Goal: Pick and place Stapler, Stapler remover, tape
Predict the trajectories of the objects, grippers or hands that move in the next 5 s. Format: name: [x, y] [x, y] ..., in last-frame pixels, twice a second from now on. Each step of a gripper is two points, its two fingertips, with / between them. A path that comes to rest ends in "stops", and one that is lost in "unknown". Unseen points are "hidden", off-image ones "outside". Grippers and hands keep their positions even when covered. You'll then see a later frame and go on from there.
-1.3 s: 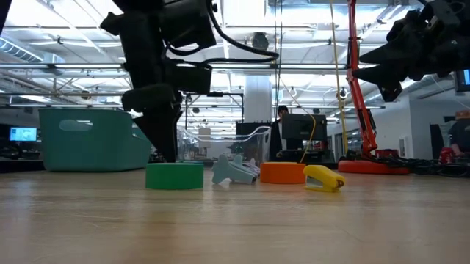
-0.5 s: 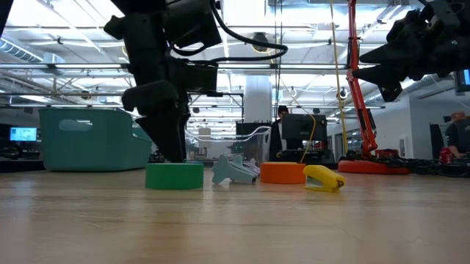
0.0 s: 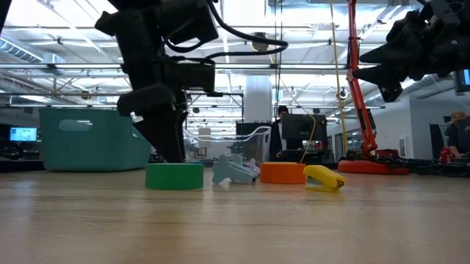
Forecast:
small green stapler: hidden hidden hidden hidden hidden hidden hidden [151, 131] [158, 76] [145, 73] hidden
robot's left gripper: [185, 161]/[181, 167] [184, 160]/[181, 163] [182, 162]/[181, 164] [184, 161]/[182, 164] [184, 166]/[181, 170] [190, 180]/[188, 183] [186, 182]/[185, 183] [161, 149]/[160, 150] [173, 71]/[176, 69] [152, 74]/[156, 73] [133, 102]/[137, 102]

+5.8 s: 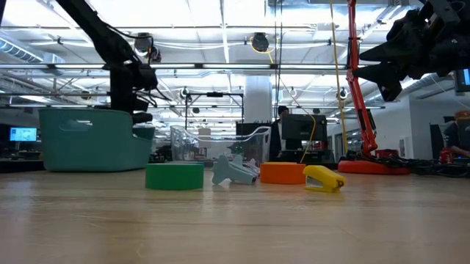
robot's left gripper: [123, 143]/[126, 143] [128, 142]/[131, 143] [126, 155]/[129, 156] [124, 155]/[130, 157] [118, 154]/[130, 158] [114, 137]/[127, 140] [153, 97]/[165, 92] [198, 71]/[209, 58] [211, 50]/[221, 30] [181, 25]/[189, 5] [158, 20]/outside

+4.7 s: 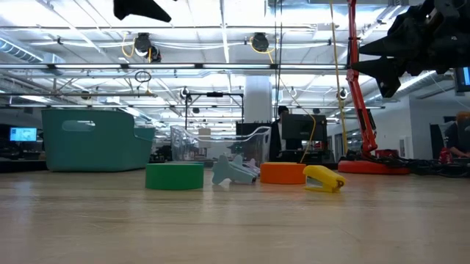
robot's left gripper: [171, 18]/outside [148, 33]/[151, 10] [127, 55]/[127, 34] [113, 67]/[111, 47] [104, 74]/[101, 56] [95, 78]/[92, 60] [92, 75]/[88, 57] [92, 74]/[88, 55] [91, 69]/[83, 48] [90, 50]/[71, 26] [94, 61]/[78, 36]
robot's right gripper: [358, 51]/[352, 65] [358, 50]/[352, 65] [356, 26]/[349, 43] [343, 28]/[337, 45] [334, 23]/[329, 41] [311, 27]/[309, 44] [291, 38]/[291, 55] [287, 75]/[291, 87] [276, 72]/[279, 81] [274, 63]/[276, 70] [273, 51]/[273, 57]

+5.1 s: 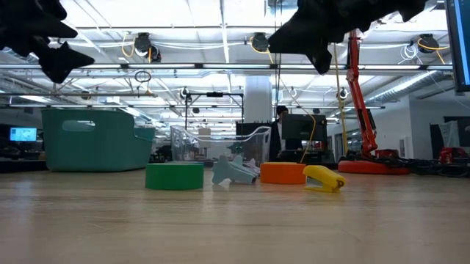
robot's left gripper: [93, 61]/[76, 35] [92, 60]/[73, 33] [91, 62]/[72, 36] [91, 64]/[72, 38] [90, 66]/[71, 41] [90, 66]/[71, 41] [90, 66]/[71, 41] [90, 67]/[71, 42] [89, 67]/[70, 42] [87, 67]/[66, 41] [86, 66]/[64, 41]
robot's right gripper: [270, 46]/[271, 52] [282, 50]/[282, 56] [320, 60]/[321, 67] [342, 87]/[346, 104] [342, 110]/[347, 124] [322, 93]/[328, 111] [303, 75]/[313, 103] [304, 50]/[318, 95] [322, 106]/[340, 131] [316, 125]/[337, 138] [284, 99]/[305, 123]

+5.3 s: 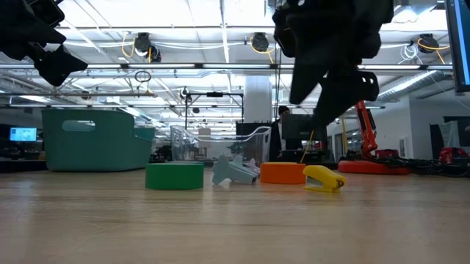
small yellow stapler: [323, 179] [323, 179] [323, 179] [323, 179] [323, 179] [321, 174] [315, 163] [310, 152] [247, 80] [225, 60] [204, 40]
robot's left gripper: [86, 66]/[64, 40] [86, 66]/[63, 41] [86, 66]/[64, 41] [86, 66]/[63, 41] [86, 66]/[64, 41] [86, 66]/[64, 41] [86, 66]/[64, 40] [91, 47]/[71, 13] [95, 24]/outside [110, 33]/outside [142, 32]/outside
robot's right gripper: [298, 106]/[318, 130] [319, 133]/[330, 149] [320, 155]/[333, 167] [320, 175]/[332, 181] [322, 182]/[333, 188] [333, 187]/[340, 190] [335, 188]/[338, 190] [314, 157]/[318, 163] [224, 63]/[228, 74] [198, 47]/[200, 55] [199, 39]/[200, 46]

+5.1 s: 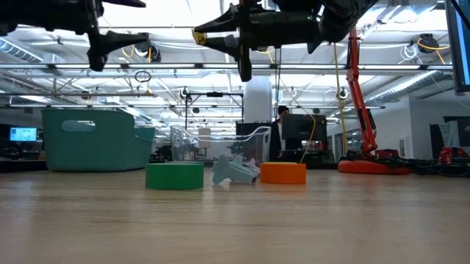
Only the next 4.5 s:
small yellow stapler: [200, 36] [198, 32] [198, 28] [197, 24] [197, 24] [196, 23] [196, 22] [197, 21] [197, 22] [198, 28]
robot's left gripper: [147, 35]/[145, 3] [168, 42]/[167, 9] [188, 36]/[189, 4] [197, 36]/[198, 3] [204, 32]/outside [205, 20]/[205, 2] [205, 20]/[205, 3] [205, 17]/[205, 6] [206, 17]/[205, 8] [206, 24]/[206, 16]
robot's right gripper: [198, 34]/[199, 41] [197, 29]/[198, 36] [196, 19]/[196, 27] [196, 20]/[196, 27] [196, 21]/[196, 29] [196, 22]/[196, 29] [196, 22]/[197, 29] [196, 23]/[197, 30] [196, 22]/[198, 32] [197, 28]/[198, 40]

